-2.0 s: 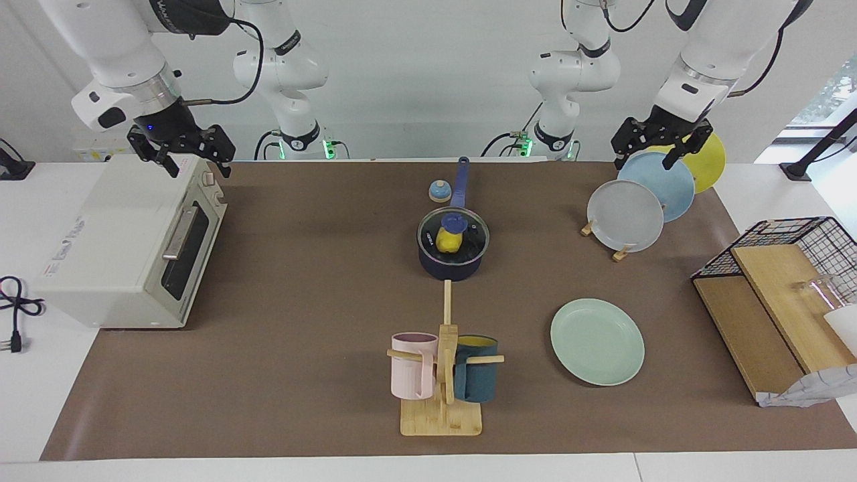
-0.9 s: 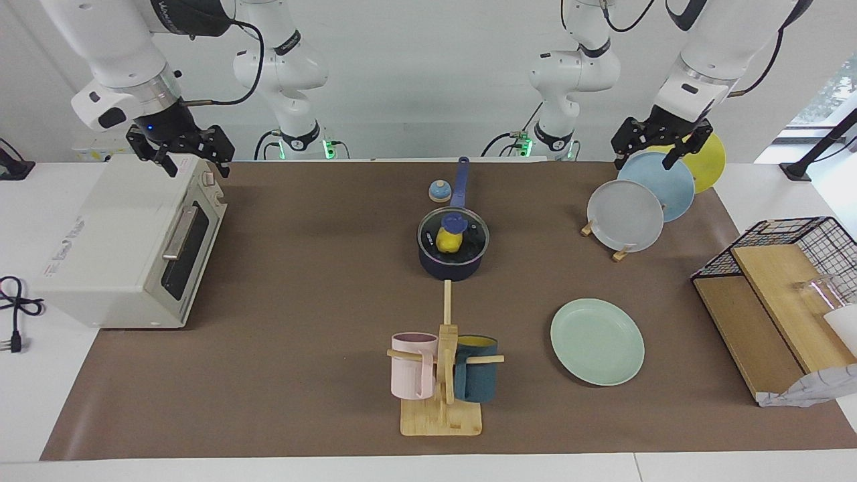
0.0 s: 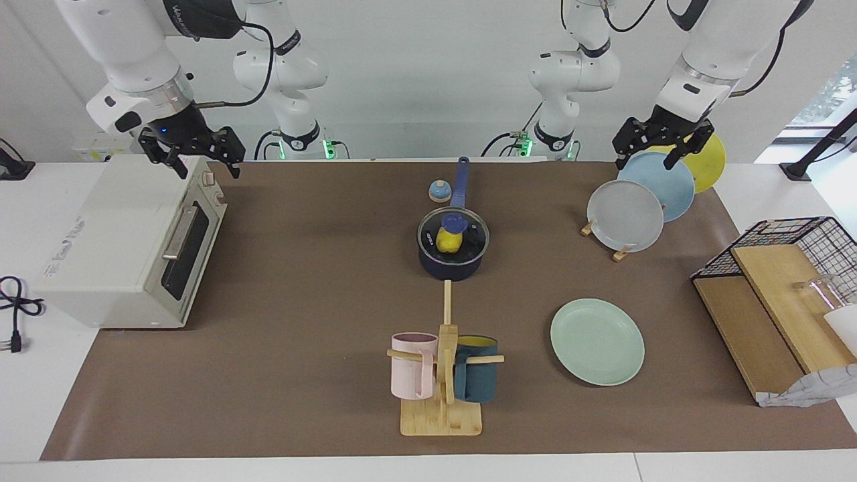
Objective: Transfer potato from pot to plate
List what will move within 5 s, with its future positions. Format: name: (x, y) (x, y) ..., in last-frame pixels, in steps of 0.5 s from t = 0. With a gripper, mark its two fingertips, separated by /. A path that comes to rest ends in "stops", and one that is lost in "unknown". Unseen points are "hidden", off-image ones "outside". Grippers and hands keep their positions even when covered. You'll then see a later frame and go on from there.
glass lid with blue knob: (453, 234) (453, 234) (453, 234) (453, 234) (453, 234) (453, 234) (452, 234) (446, 234) (395, 252) (284, 286) (262, 298)
robot's left gripper: (622, 167)/(667, 166) (622, 167)/(667, 166) (622, 167)/(667, 166) (623, 167)/(667, 167) (624, 169)/(668, 168) (624, 169)/(669, 169) (624, 169)/(669, 169) (624, 169)/(669, 169) (606, 169)/(652, 171) (528, 176)/(572, 182) (444, 212)/(483, 217)
robot's right gripper: (192, 176)/(240, 175) (255, 178)/(302, 171) (372, 184)/(416, 181) (434, 215)/(473, 213) (434, 223)/(472, 220) (437, 226)/(472, 222) (442, 227)/(467, 225) (438, 225)/(464, 223) (352, 252)/(381, 247) (244, 287)/(272, 278) (245, 295)/(272, 286)

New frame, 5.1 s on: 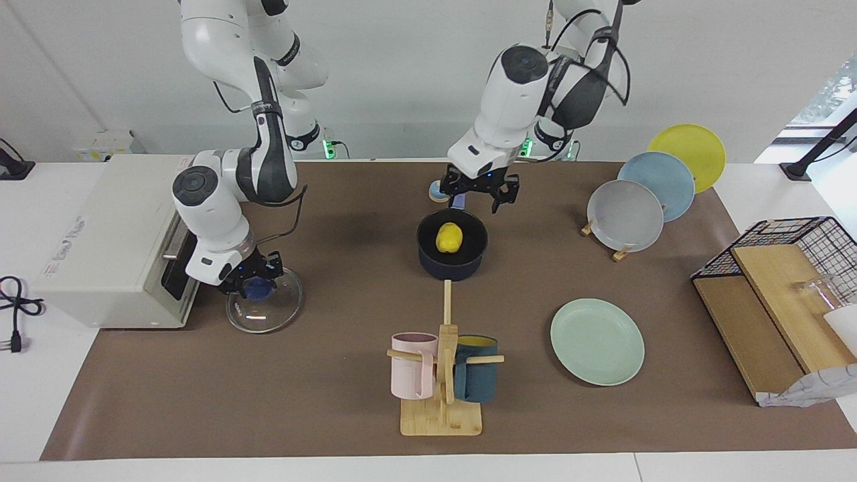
yellow potato: (449, 238) (449, 238) (449, 238) (449, 238) (449, 241) (454, 242) (508, 234) (595, 295) (599, 333) stops
robot's left gripper: (437, 218)/(475, 223) (436, 232)/(472, 235) (430, 239)/(464, 242) (430, 241)/(464, 244) (436, 245)/(457, 246) (442, 246)/(463, 247) (497, 235)/(523, 235) (590, 296)/(615, 295) (592, 339)/(616, 338) (587, 340)/(622, 339) (622, 297)/(667, 296)
robot's right gripper: (244, 296)/(271, 287) (229, 286)/(270, 276) (182, 205)/(232, 201) (171, 177)/(220, 176) (167, 183)/(216, 183) stops

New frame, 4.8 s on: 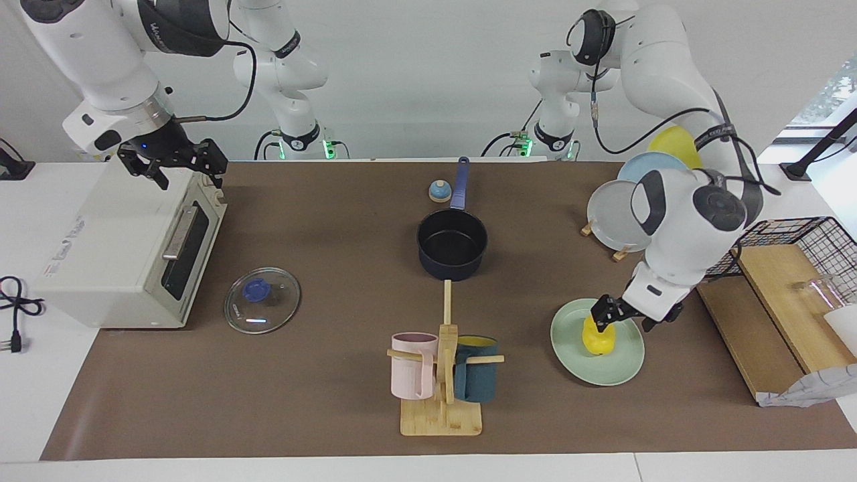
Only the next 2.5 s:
robot's left gripper: (602, 330)/(644, 329) (641, 219)/(689, 217) (624, 187)/(669, 185) stops

